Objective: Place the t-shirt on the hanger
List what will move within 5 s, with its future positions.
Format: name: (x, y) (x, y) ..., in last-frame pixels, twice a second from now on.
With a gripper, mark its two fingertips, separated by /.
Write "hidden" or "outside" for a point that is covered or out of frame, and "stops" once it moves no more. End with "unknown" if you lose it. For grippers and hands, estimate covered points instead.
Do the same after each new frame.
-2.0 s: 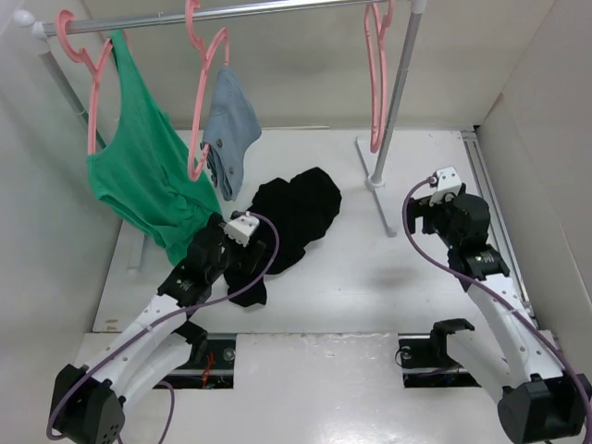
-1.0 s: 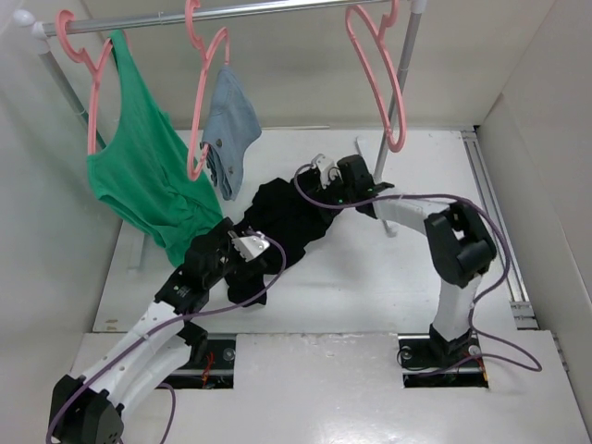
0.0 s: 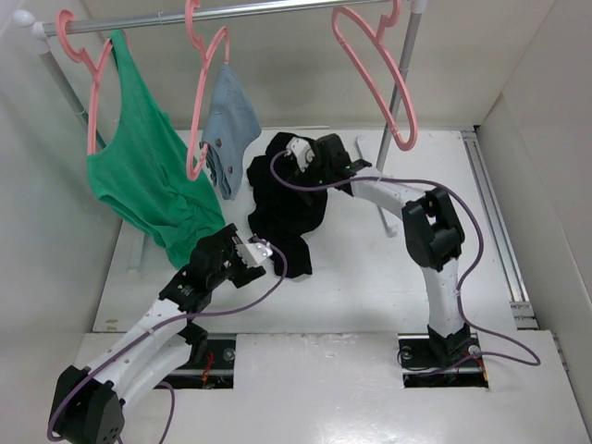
black t-shirt: (287, 198) (292, 204) (313, 223) stops
robot's left gripper: (231, 234)/(250, 263) (224, 231)/(247, 257) (239, 233)/(256, 254) (279, 198)/(291, 209) (280, 183)/(292, 191) (276, 187)/(289, 194) (288, 176)/(305, 191) (294, 173)/(310, 192) (307, 180)/(318, 198) (324, 190)/(325, 192) (285, 194)/(287, 195)
robot's right gripper: (295, 198)/(310, 176) (294, 231)/(294, 231) (341, 258)/(347, 245) (351, 239)/(368, 220) (315, 202)/(328, 188) (313, 200)/(313, 200) (319, 195)/(319, 195) (320, 208)/(320, 208) (324, 210)/(324, 210) (329, 210)/(329, 210) (330, 222)/(346, 198)

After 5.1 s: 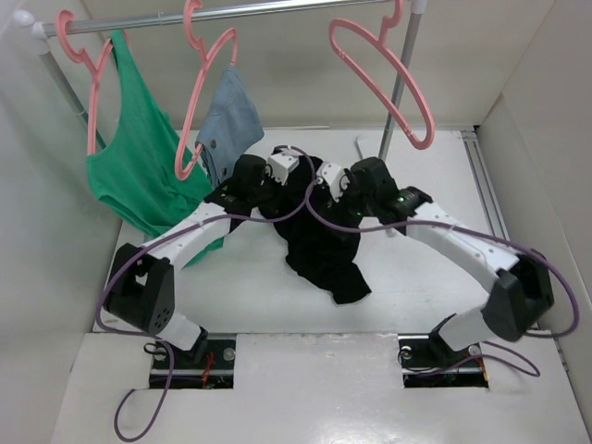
pink hanger: (384, 73) (380, 68) (381, 69) (369, 54) (356, 49) (344, 54) (354, 200) (356, 233) (352, 232) (342, 211) (344, 195)
robot's left gripper: (282, 196)/(283, 196) (271, 208)/(273, 208) (275, 210)/(276, 211) (274, 211)/(275, 212) (274, 210)/(275, 211) (274, 209)/(275, 211) (276, 206)/(278, 207) (280, 195)/(281, 196) (283, 194)/(284, 195) (301, 176)/(302, 177) (317, 175)/(322, 183)
robot's right gripper: (327, 228)/(343, 201) (329, 181)/(349, 146) (378, 57)/(417, 32) (378, 72)/(383, 69) (370, 71)/(371, 70) (364, 74)/(365, 73) (377, 213)/(378, 212) (377, 251)/(378, 250) (369, 241)/(370, 240) (358, 220)/(358, 219) (360, 202)/(361, 201)

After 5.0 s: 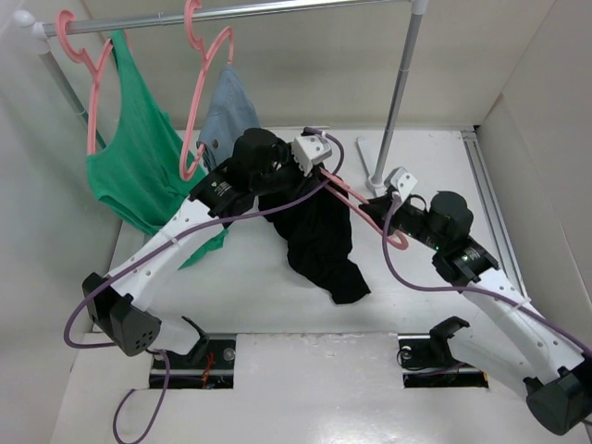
black t-shirt: (314, 220) (314, 220) (314, 221) (314, 222) (313, 223) (310, 224) (310, 224) (312, 224) (317, 223) (337, 220) (334, 219)
pink hanger: (344, 194) (344, 208) (343, 214) (343, 216) (338, 201) (326, 173) (326, 173) (327, 174) (329, 184) (338, 214) (334, 215)
robot's left gripper: (317, 175)/(322, 183) (297, 156)/(309, 194) (307, 176)/(305, 213) (312, 191)/(310, 207) (310, 199)/(310, 202) (295, 187)/(297, 190) (296, 185)/(298, 188) (303, 188)/(305, 191) (299, 193)/(301, 196) (298, 220)/(299, 223) (293, 217)/(294, 221)
robot's right gripper: (360, 202)/(361, 201) (360, 218)/(361, 217) (362, 221)/(363, 220) (360, 222)/(361, 221) (361, 215)/(368, 205) (366, 172)/(374, 166) (318, 220)/(321, 217) (310, 225)/(319, 223) (344, 226)/(344, 226) (413, 210)/(413, 210) (412, 193)/(412, 193)

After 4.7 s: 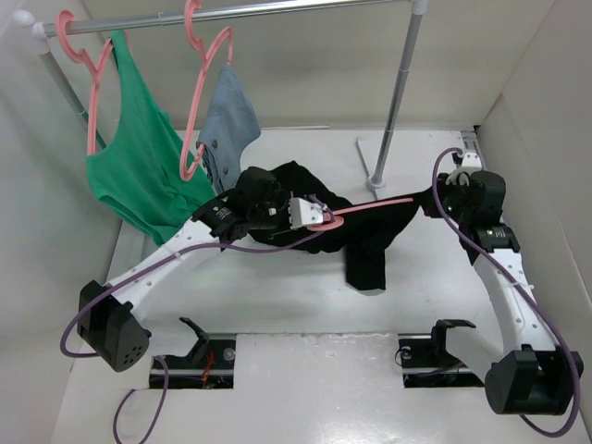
black t-shirt: (337, 219) (331, 219) (333, 221) (333, 221) (346, 223) (371, 231) (388, 222) (382, 170) (369, 176) (357, 190) (361, 167)
pink hanger: (338, 214) (331, 216) (334, 221) (334, 221) (349, 205) (365, 195) (378, 175) (373, 112) (360, 123) (356, 134) (367, 98)
robot's left gripper: (295, 218)/(296, 221) (295, 214)/(295, 218) (300, 219)/(300, 222) (303, 215)/(303, 219) (310, 192)/(310, 196) (308, 178)/(311, 184) (289, 143)/(307, 171) (279, 138)/(302, 165) (263, 138)/(289, 163) (262, 149)/(284, 175) (265, 154)/(288, 179)
robot's right gripper: (420, 195)/(420, 195) (379, 193)/(379, 193) (351, 217)/(357, 196) (340, 227)/(344, 214) (355, 207)/(356, 206) (385, 203)/(386, 202) (396, 174)/(398, 173) (390, 102)/(392, 99) (356, 115)/(359, 112) (369, 137)/(370, 135) (379, 118)/(379, 118)

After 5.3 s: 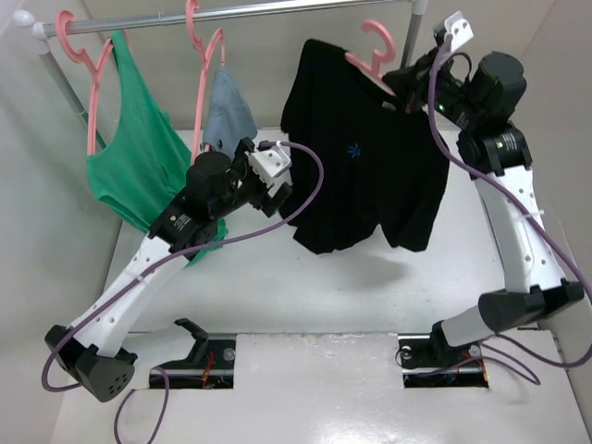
black t-shirt: (364, 153) (352, 188) (348, 195) (347, 197) (347, 197) (348, 197) (343, 192) (329, 178) (324, 182) (330, 195) (338, 208)
pink hanger: (373, 77) (353, 148) (344, 175) (342, 180) (342, 180) (343, 178) (342, 169) (338, 154) (328, 159) (327, 171) (327, 183)
robot's left gripper: (267, 160)/(290, 187) (267, 173)/(289, 199) (256, 182)/(279, 206) (254, 186)/(278, 208) (254, 187)/(278, 210) (254, 186)/(278, 209) (252, 181)/(276, 205) (282, 161)/(295, 197) (321, 179)/(317, 201) (317, 177)/(317, 180) (313, 180)/(312, 183)
robot's right gripper: (386, 73)/(386, 73) (391, 31)/(391, 31) (336, 205)/(347, 193) (334, 196)/(343, 187) (327, 193)/(337, 184) (330, 199)/(333, 197) (336, 171)/(338, 169) (333, 171)/(335, 169) (322, 181)/(324, 178) (321, 184)/(325, 177) (348, 189)/(362, 160)

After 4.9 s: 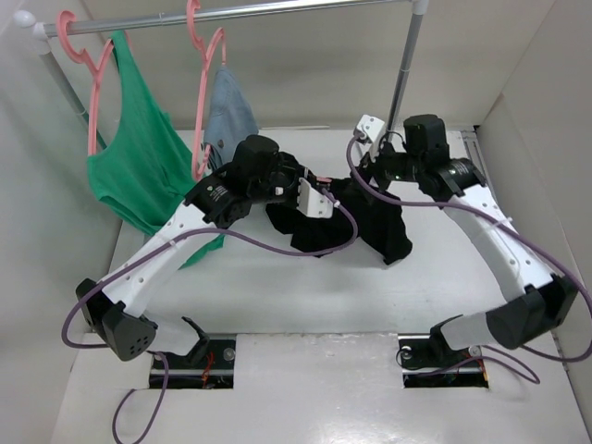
black t-shirt: (338, 208) (338, 209) (338, 212) (344, 197) (360, 160) (372, 111) (361, 111) (360, 116) stops
pink hanger: (327, 183) (327, 185) (333, 176) (356, 151) (380, 98) (389, 53) (376, 51) (378, 56) stops
robot's left gripper: (313, 179)/(312, 182) (314, 183)/(314, 186) (313, 172)/(313, 175) (296, 111)/(319, 152) (282, 135)/(307, 172) (279, 149)/(304, 184) (278, 152)/(302, 188) (276, 158)/(300, 193) (263, 190)/(291, 217) (243, 226)/(274, 241) (239, 233)/(270, 247)
robot's right gripper: (344, 189)/(359, 163) (342, 203)/(352, 176) (335, 200)/(341, 188) (366, 177)/(375, 168) (383, 110)/(395, 101) (385, 65)/(399, 56) (370, 64)/(383, 57) (383, 104)/(419, 82) (400, 199)/(434, 186) (406, 235)/(437, 237) (405, 235)/(437, 239)

